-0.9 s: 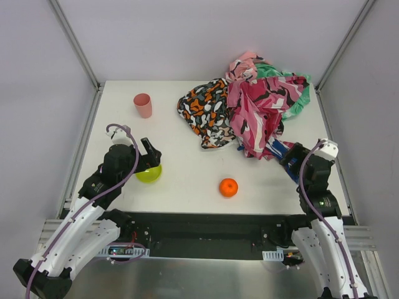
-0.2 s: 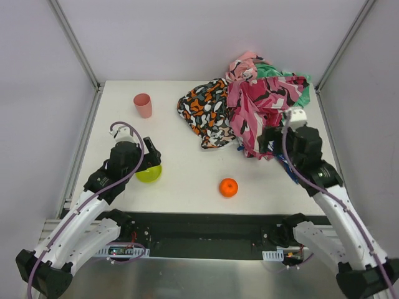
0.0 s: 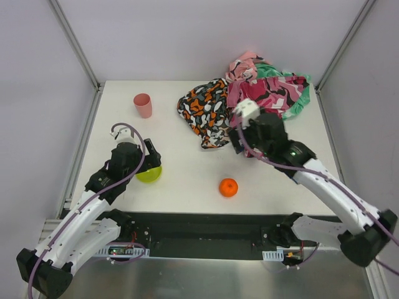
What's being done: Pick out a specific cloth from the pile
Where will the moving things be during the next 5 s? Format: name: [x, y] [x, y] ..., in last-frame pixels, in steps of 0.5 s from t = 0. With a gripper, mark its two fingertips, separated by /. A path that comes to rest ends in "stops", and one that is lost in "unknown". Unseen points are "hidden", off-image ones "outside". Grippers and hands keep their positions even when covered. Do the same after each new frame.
white cloth: [222, 133] hidden [222, 133] [222, 133] [226, 133] [228, 134] [231, 136] [213, 123] [191, 102] [180, 117] [181, 133]
orange and black camouflage cloth: [208, 111] [208, 111] [208, 109] [214, 105] [225, 103] [230, 103] [232, 103] [241, 103] [247, 107] stops
bright pink camouflage cloth: [261, 111] [261, 111] [261, 111] [267, 110] [276, 116] [281, 119] [281, 119] [289, 122] [295, 125] [297, 127] [299, 123]
light pink patterned cloth: [245, 68] [245, 68] [245, 68] [247, 67] [252, 66] [254, 66] [254, 67] [255, 68] [257, 70] stops
blue patterned cloth: [285, 158] [285, 158] [285, 158] [286, 158] [291, 159] [293, 159] [294, 159] [296, 159] stops
left gripper: [147, 140]/[157, 162] [146, 142]/[157, 164] [147, 142]/[157, 165] [151, 139]/[159, 163] [172, 123]/[180, 147] [205, 114]/[211, 136] [224, 125]/[227, 134] [207, 107]/[207, 111] [185, 89]/[182, 94] [175, 97]/[173, 103] [174, 119]/[172, 123]
right gripper: [238, 152]/[249, 153] [190, 150]/[209, 155] [193, 133]/[209, 140] [212, 114]/[220, 117] [239, 103]/[245, 105] [248, 103]/[254, 104] [249, 104]/[254, 106] [262, 106]/[267, 108] [268, 107]/[274, 109] [266, 103]/[281, 106] [268, 142]/[285, 147]

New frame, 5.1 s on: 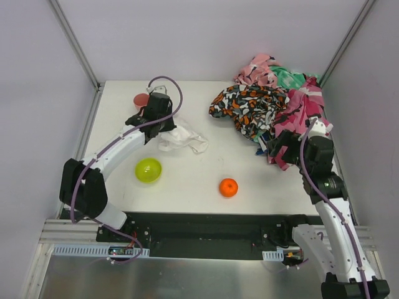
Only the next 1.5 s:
left gripper: [175, 124]/[172, 128] [164, 133]/[168, 143] [140, 128]/[155, 147] [136, 134]/[152, 157]
right gripper: [269, 153]/[286, 159] [274, 162]/[289, 169] [278, 164]/[292, 172] [277, 167]/[292, 174]

